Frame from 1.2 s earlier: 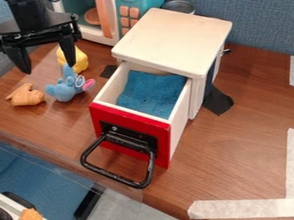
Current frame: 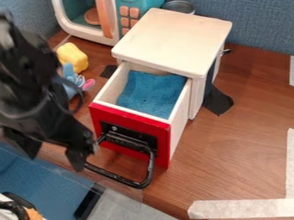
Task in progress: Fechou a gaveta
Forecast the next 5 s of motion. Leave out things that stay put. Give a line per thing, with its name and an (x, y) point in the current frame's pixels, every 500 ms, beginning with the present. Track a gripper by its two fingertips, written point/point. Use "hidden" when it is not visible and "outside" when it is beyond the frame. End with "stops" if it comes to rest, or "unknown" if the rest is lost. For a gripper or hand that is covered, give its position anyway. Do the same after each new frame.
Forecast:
red-fronted wooden drawer with black handle: (142, 113) (142, 113) (142, 113) (142, 113) (144, 110) (148, 103) (152, 95) (160, 82) (166, 72) stops
black robot gripper: (32, 158)/(79, 171) (44, 166)/(84, 184) (51, 181)/(89, 201) (63, 190)/(101, 210) (76, 188)/(113, 207) (84, 177)/(121, 193) (90, 167)/(126, 181) (97, 149)/(132, 160) (105, 135)/(139, 144) (89, 136)/(126, 146) (74, 138)/(113, 149)

